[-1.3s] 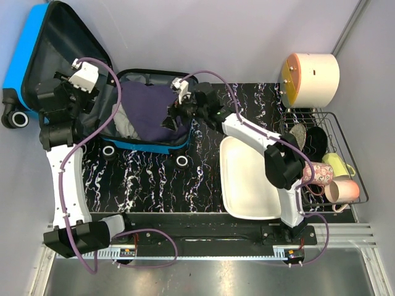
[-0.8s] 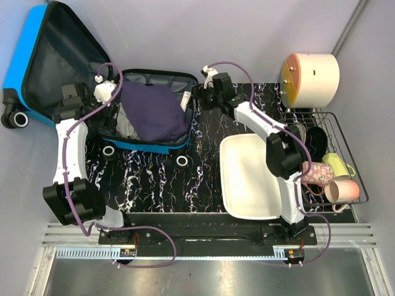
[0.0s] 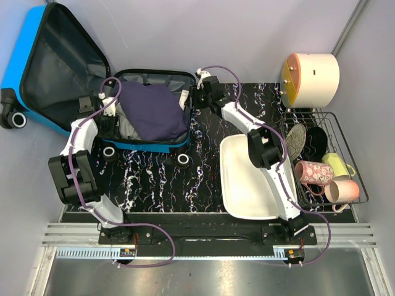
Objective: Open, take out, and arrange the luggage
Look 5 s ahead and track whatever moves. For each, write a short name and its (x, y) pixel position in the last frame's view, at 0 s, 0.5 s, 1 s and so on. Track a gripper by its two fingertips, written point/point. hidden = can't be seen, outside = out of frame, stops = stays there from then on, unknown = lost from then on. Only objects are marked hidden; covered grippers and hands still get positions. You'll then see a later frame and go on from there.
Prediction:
white plastic tub: (258, 176) (258, 176) (258, 176) (258, 176) (249, 173) (236, 167) stops
left gripper: (114, 136)/(118, 128) (116, 134)/(122, 125) (118, 131)/(126, 122) (121, 128)/(130, 120) (121, 123)/(131, 116) (129, 129)/(140, 126) (133, 141)/(145, 138) (132, 141)/(143, 137) (134, 135)/(143, 131) (135, 123)/(143, 119) (137, 111)/(143, 108)
right gripper: (190, 95)/(192, 109) (205, 123)/(210, 131) (220, 151)/(229, 153) (234, 179)/(247, 175) (214, 161)/(227, 158) (202, 143)/(215, 144) (201, 128)/(214, 132) (198, 122)/(211, 126) (190, 123)/(201, 127) (176, 127)/(185, 131) (162, 130)/(170, 135)

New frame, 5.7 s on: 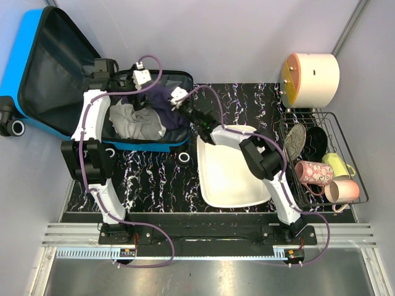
dark purple garment: (162, 105) (167, 102) (171, 100) (174, 95) (198, 114) (231, 152) (247, 174) (254, 183) (243, 173) (231, 166) (231, 166)
left gripper: (139, 109)/(144, 105) (135, 104)/(141, 101) (140, 99)/(145, 95) (138, 94)/(142, 90) (148, 101)/(156, 94) (168, 113)/(182, 104) (199, 164)/(208, 157) (221, 207)/(225, 202) (210, 199)/(215, 194) (189, 164)/(197, 157) (170, 130)/(182, 125)
right gripper: (171, 109)/(174, 112) (184, 102)/(186, 105) (185, 97)/(188, 101) (190, 87)/(192, 91) (217, 97)/(219, 101) (254, 126)/(255, 132) (255, 143)/(257, 148) (247, 148)/(250, 153) (233, 132)/(239, 137) (231, 134)/(244, 139) (237, 154)/(251, 157)

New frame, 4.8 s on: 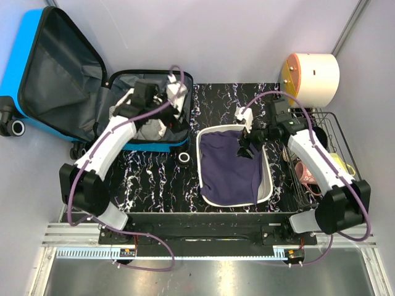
grey garment: (135, 120) (135, 120) (135, 120) (136, 119) (142, 109) (174, 131) (220, 167) (229, 166) stops
left gripper: (177, 132)/(189, 126) (156, 126)/(167, 122) (136, 121)/(145, 117) (124, 114)/(130, 113) (122, 106)/(128, 104) (155, 122)/(160, 119) (207, 149)/(213, 147) (217, 147)/(226, 147) (143, 102)/(154, 97) (142, 103)/(151, 100) (142, 108)/(149, 105)
right gripper: (238, 155)/(252, 158) (234, 152)/(247, 154) (230, 149)/(242, 150) (227, 147)/(239, 147) (227, 147)/(238, 147) (233, 136)/(244, 140) (244, 123)/(254, 133) (252, 139)/(260, 148) (232, 159)/(245, 161) (230, 157)/(243, 158) (231, 156)/(244, 156)

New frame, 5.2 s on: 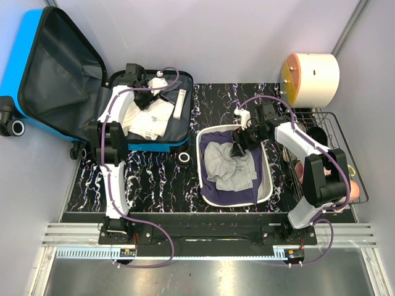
left gripper: (142, 110)/(147, 107) (129, 110)/(133, 107) (118, 123)/(127, 118) (118, 123)/(127, 119) (119, 123)/(126, 120) (118, 127)/(123, 124) (124, 116)/(128, 113) (142, 105)/(147, 101) (121, 104)/(130, 101) (139, 117)/(149, 116) (147, 115)/(155, 113)

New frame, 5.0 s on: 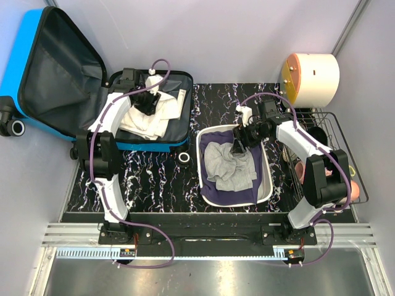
left gripper: (147, 115)/(155, 113) (156, 122)/(165, 117) (153, 121)/(160, 117) (143, 118)/(149, 117) (134, 118)/(143, 114) (134, 117)/(144, 113) (132, 111)/(143, 106) (135, 106)/(144, 100) (146, 116)/(156, 112) (148, 109)/(159, 106) (128, 109)/(136, 107)
right gripper: (231, 152)/(244, 152) (210, 114)/(221, 119) (183, 96)/(193, 103) (174, 98)/(183, 105) (165, 102)/(175, 109) (164, 105)/(174, 112) (164, 110)/(175, 115) (154, 119)/(165, 122) (160, 124)/(171, 125) (160, 121)/(171, 123) (146, 105)/(160, 111)

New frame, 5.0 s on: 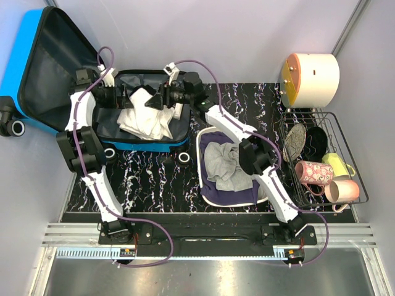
folded white garment: (146, 115) (147, 115) (150, 115) (151, 110) (155, 94) (200, 112) (247, 131) (232, 152) stops
left gripper: (127, 109)/(134, 107) (130, 112)/(138, 111) (140, 117)/(146, 115) (142, 112)/(147, 110) (144, 98)/(148, 95) (187, 114)/(191, 112) (231, 131)/(235, 129) (209, 151)/(214, 149) (178, 126)/(189, 121) (140, 118)/(149, 115) (131, 128)/(141, 127)
right gripper: (145, 104)/(159, 110) (156, 128)/(166, 130) (163, 127)/(171, 129) (164, 121)/(173, 124) (174, 94)/(186, 100) (223, 85)/(236, 94) (269, 96)/(280, 110) (245, 127)/(259, 134) (230, 150)/(245, 150) (232, 144)/(246, 144) (233, 141)/(247, 142)

